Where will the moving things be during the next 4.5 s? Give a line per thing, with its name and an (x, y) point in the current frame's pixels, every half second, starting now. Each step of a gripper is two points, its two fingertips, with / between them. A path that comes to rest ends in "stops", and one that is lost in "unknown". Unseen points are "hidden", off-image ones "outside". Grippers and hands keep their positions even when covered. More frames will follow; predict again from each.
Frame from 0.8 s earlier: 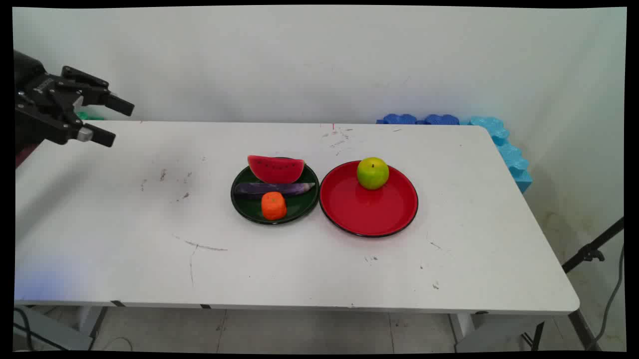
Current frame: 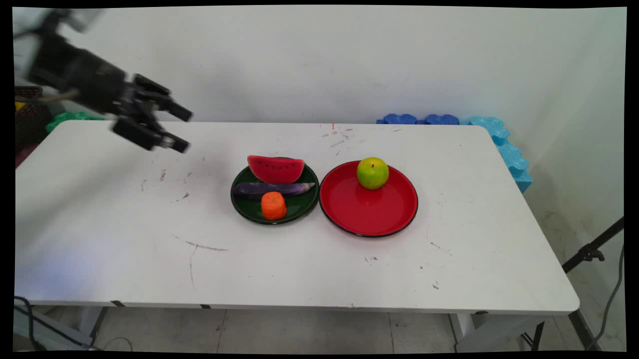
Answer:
orange toy fruit: (274, 205) (274, 205) (274, 205) (276, 205) (278, 205) (281, 199) (289, 189) (300, 197) (305, 221) (307, 232)
black robot gripper: (187, 148)/(191, 117) (218, 173)/(225, 151) (247, 196)/(257, 181) (260, 200)/(263, 187) (272, 203)/(270, 193) (281, 198)/(276, 189) (289, 188)/(286, 178) (298, 197)/(296, 186) (303, 222)/(301, 210) (305, 234)/(303, 223)

